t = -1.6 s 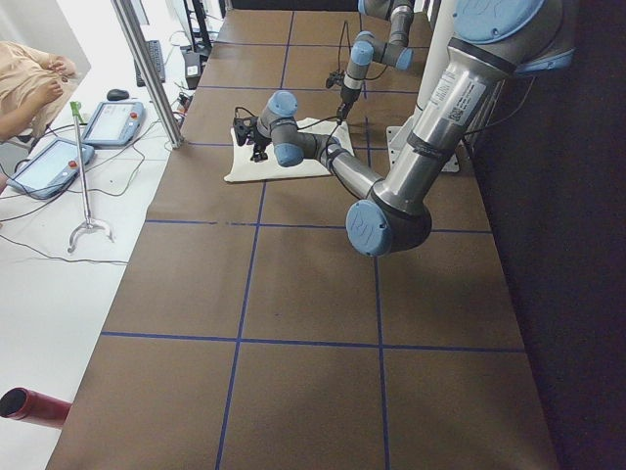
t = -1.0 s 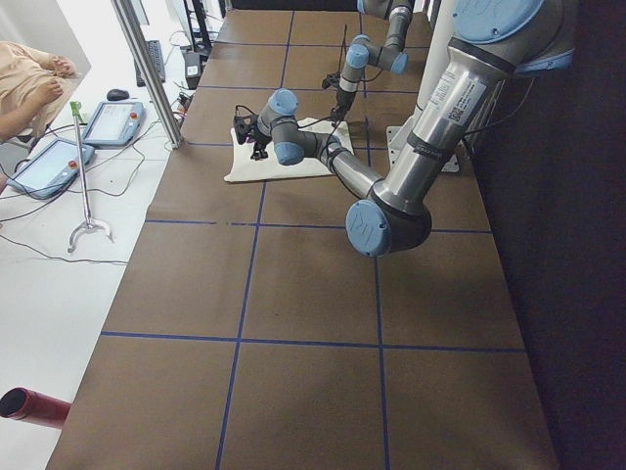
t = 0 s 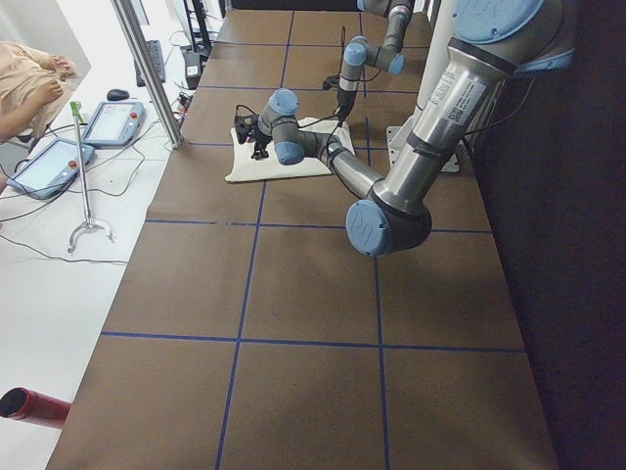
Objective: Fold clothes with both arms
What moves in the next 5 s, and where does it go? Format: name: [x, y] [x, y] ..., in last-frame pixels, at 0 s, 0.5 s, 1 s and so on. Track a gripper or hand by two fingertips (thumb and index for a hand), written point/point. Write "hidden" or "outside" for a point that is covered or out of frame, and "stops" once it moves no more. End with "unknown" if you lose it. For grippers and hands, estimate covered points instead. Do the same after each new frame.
cream cloth garment: [291, 150] [296, 148] [300, 147] [300, 147] [300, 147] [300, 147] [301, 146] [306, 147] [303, 148] [295, 151] [288, 152]
human hand on the left: [57, 82]/[64, 90] [57, 83]/[64, 90] [57, 83]/[64, 90] [57, 82]/[65, 89] [58, 81]/[66, 88] outside outside [6, 70]/[13, 74] [5, 73]/[12, 77] [4, 77]/[10, 82] [3, 80]/[8, 86]
human hand on the right: [62, 71]/[67, 78] [61, 71]/[67, 78] [60, 71]/[65, 76] [46, 59]/[46, 58] [31, 49]/[25, 42] [8, 43]/[1, 36] [12, 56]/[5, 60] [17, 62]/[10, 68] [20, 60]/[13, 66] [20, 53]/[13, 58] [19, 48]/[13, 52]
robot's left gripper: [253, 158]/[250, 143] [272, 155]/[267, 141] [331, 162]/[323, 150] [357, 170]/[349, 160] [364, 173]/[355, 164] [365, 173]/[360, 168] [366, 161]/[365, 161] [377, 136]/[377, 136] [313, 130]/[313, 129] [280, 147]/[280, 147] [264, 159]/[264, 159]
robot's right gripper: [339, 127]/[339, 127] [343, 121]/[343, 121] [350, 120]/[350, 120] [351, 120]/[351, 120] [351, 121]/[351, 120] [351, 120]/[351, 120] [353, 120]/[353, 120] [361, 110]/[362, 109] [315, 102]/[315, 102] [284, 110]/[284, 110] [273, 122]/[273, 122]

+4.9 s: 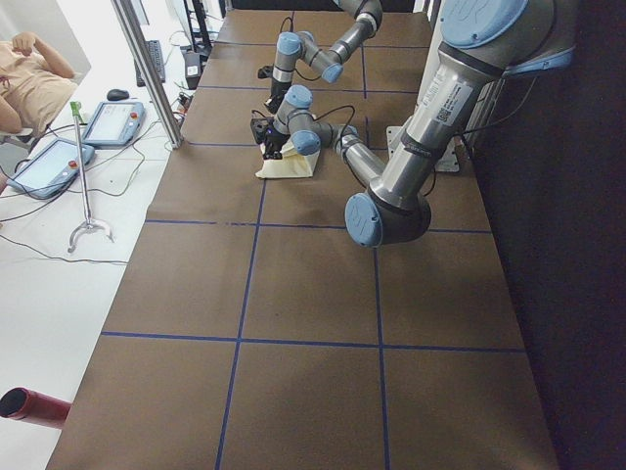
human hand on the right: [20, 47]/[14, 51] [17, 56]/[11, 62] [15, 65]/[9, 71] [16, 64]/[10, 70] [17, 63]/[11, 68] [18, 62]/[12, 67] [17, 61]/[11, 66] [17, 60]/[11, 65] [17, 59]/[11, 64] [18, 56]/[13, 62] [19, 54]/[15, 60]
robot's left gripper: [266, 158]/[266, 157] [259, 158]/[257, 153] [275, 169]/[275, 167] [285, 167]/[285, 167] [305, 167]/[305, 166] [324, 165]/[324, 165] [314, 153]/[314, 153] [305, 148]/[305, 148] [309, 165]/[309, 165] [310, 165]/[310, 165] [311, 149]/[311, 149]
robot's right gripper: [274, 120]/[275, 120] [269, 125]/[270, 125] [269, 125]/[270, 125] [269, 125]/[270, 125] [269, 125]/[270, 125] [269, 124]/[269, 124] [268, 124]/[269, 124] [260, 117]/[271, 113] [260, 110]/[273, 105] [261, 107]/[274, 102] [262, 101]/[275, 97]

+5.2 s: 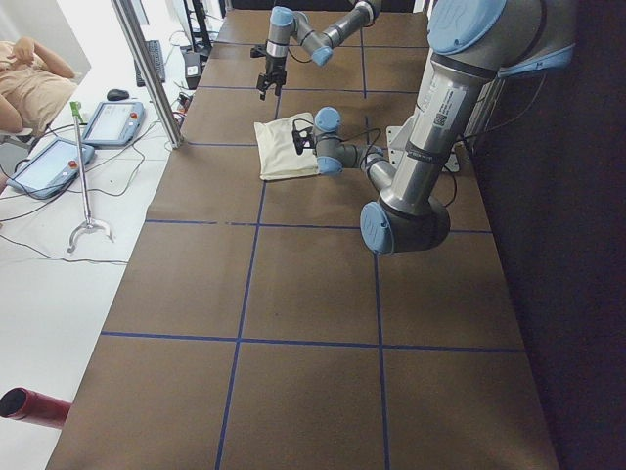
human hand on the right: [20, 53]/[16, 59] [20, 52]/[16, 58] [20, 52]/[16, 58] [20, 53]/[16, 59] [22, 52]/[17, 58] [26, 49]/[21, 55] [36, 49]/[33, 55] [68, 59]/[72, 65] [93, 67]/[100, 73] [99, 69]/[104, 77] [101, 69]/[106, 77]
robot's left gripper: [314, 152]/[314, 152] [319, 161]/[319, 161] [319, 167]/[319, 167] [317, 172]/[317, 172] [316, 176]/[316, 176] [314, 179]/[314, 179] [308, 189]/[308, 189] [291, 212]/[291, 211] [263, 250]/[263, 250] [252, 290]/[253, 289] [253, 324]/[260, 297]
robot's right gripper: [262, 100]/[275, 96] [262, 100]/[276, 96] [262, 99]/[275, 95] [262, 98]/[275, 95] [262, 98]/[275, 95] [262, 99]/[275, 95] [262, 98]/[276, 94] [269, 84]/[279, 78] [279, 59]/[284, 51] [289, 29]/[289, 20] [297, 19]/[296, 11]

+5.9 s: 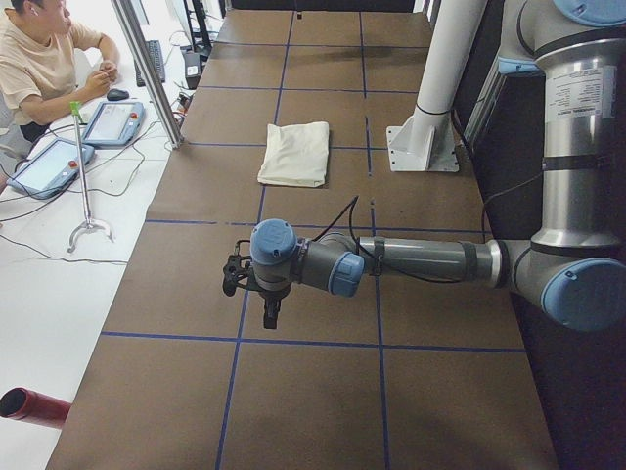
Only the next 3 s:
human hand on the right: [104, 69]/[110, 76] [103, 69]/[109, 76] [103, 69]/[109, 76] [104, 69]/[109, 76] [104, 69]/[110, 76] [102, 68]/[103, 73] [99, 67]/[94, 69]
robot's left gripper: [272, 322]/[276, 288] [283, 322]/[287, 288] [276, 313]/[282, 280] [271, 320]/[277, 287] [271, 333]/[280, 300] stops

